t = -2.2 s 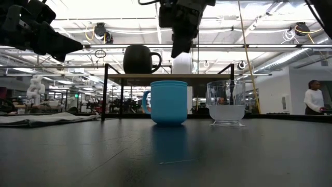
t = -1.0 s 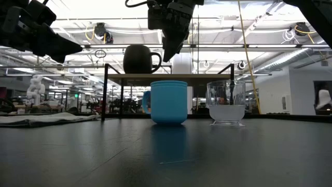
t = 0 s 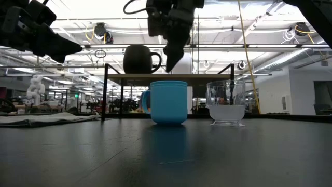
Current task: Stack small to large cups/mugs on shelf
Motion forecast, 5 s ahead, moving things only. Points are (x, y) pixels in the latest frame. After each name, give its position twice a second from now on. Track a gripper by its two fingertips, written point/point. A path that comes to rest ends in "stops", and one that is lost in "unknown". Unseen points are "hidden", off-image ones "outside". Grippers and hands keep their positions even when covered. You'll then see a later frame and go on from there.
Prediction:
blue mug: (168, 103) (168, 103) (168, 103) (168, 103) (168, 103) (169, 102) (170, 102) (176, 101) (172, 74) (172, 57) (173, 47)
right gripper: (167, 73)/(171, 68) (169, 86)/(172, 82) (169, 88)/(171, 85) (172, 93)/(174, 91) (173, 94)/(174, 92) (172, 91)/(173, 91) (172, 91)/(173, 90) (176, 88)/(177, 88) (175, 62)/(176, 62) (177, 46)/(178, 46) (179, 37)/(180, 37)

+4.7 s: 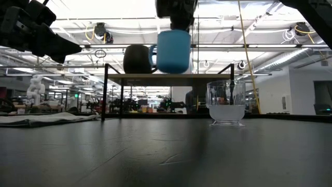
blue mug: (172, 51) (173, 45) (174, 38) (181, 29) (197, 19) (202, 28) (188, 29) (176, 28) (173, 30) (170, 32) (180, 43)
right gripper: (178, 41)/(179, 41) (179, 35)/(181, 35) (181, 29)/(182, 29) (189, 19)/(191, 19) (206, 9)/(208, 10) (213, 21)/(215, 21) (199, 21)/(200, 22) (185, 20)/(187, 21) (181, 22)/(183, 24) (177, 24)/(179, 26) (186, 34)/(188, 35)

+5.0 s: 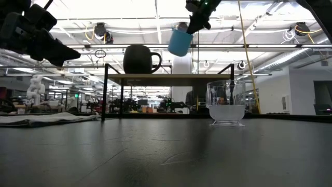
blue mug: (180, 43) (179, 53) (178, 58) (181, 59) (178, 61) (177, 61) (180, 61) (184, 61) stops
right gripper: (186, 34)/(188, 35) (185, 43)/(186, 44) (183, 48)/(184, 49) (184, 49)/(186, 50) (182, 50)/(184, 51) (181, 51)/(183, 51) (185, 51)/(186, 51) (188, 51)/(190, 51) (190, 51)/(192, 52) (187, 51)/(190, 51) (185, 38)/(189, 37)

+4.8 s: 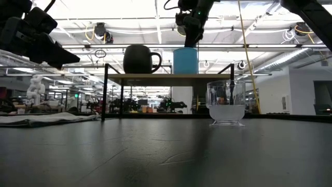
left gripper: (80, 59)/(78, 61) (80, 59)/(78, 61) (80, 57)/(79, 59) (81, 55)/(80, 57) (84, 51)/(82, 53) (91, 37)/(90, 39) (97, 24)/(96, 26) (118, 14)/(116, 16) (154, 17)/(152, 19) (172, 16)/(171, 19) (179, 15)/(177, 17)
right gripper: (185, 49)/(189, 49) (186, 20)/(190, 19) (198, 14)/(201, 13) (217, 22)/(219, 23) (234, 32)/(236, 33) (243, 45)/(244, 47) (245, 55)/(247, 57) (244, 56)/(246, 57) (245, 54)/(246, 55) (245, 54)/(246, 55) (245, 58)/(246, 59)

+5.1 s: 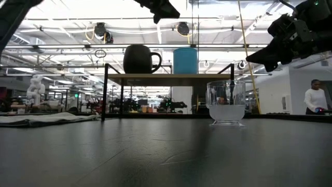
blue mug: (185, 61) (185, 61) (185, 61) (185, 61) (185, 61) (185, 61) (185, 61) (185, 61) (185, 61) (180, 62) (177, 63)
left gripper: (180, 15)/(178, 17) (181, 27)/(179, 29) (184, 30)/(181, 31) (183, 37)/(179, 34) (182, 42)/(178, 37) (183, 44)/(178, 39) (179, 49)/(182, 49) (179, 49)/(182, 49) (179, 49)/(181, 50) (178, 51)/(179, 51) (175, 51)/(176, 51)

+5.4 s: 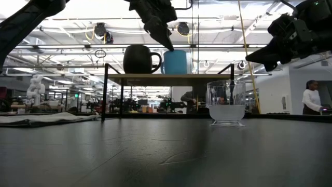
left gripper: (172, 50)/(174, 50) (171, 50)/(173, 50) (171, 50)/(172, 50) (171, 49)/(172, 49) (171, 49)/(172, 49) (172, 35)/(169, 30) (164, 1)/(159, 0) outside outside outside outside

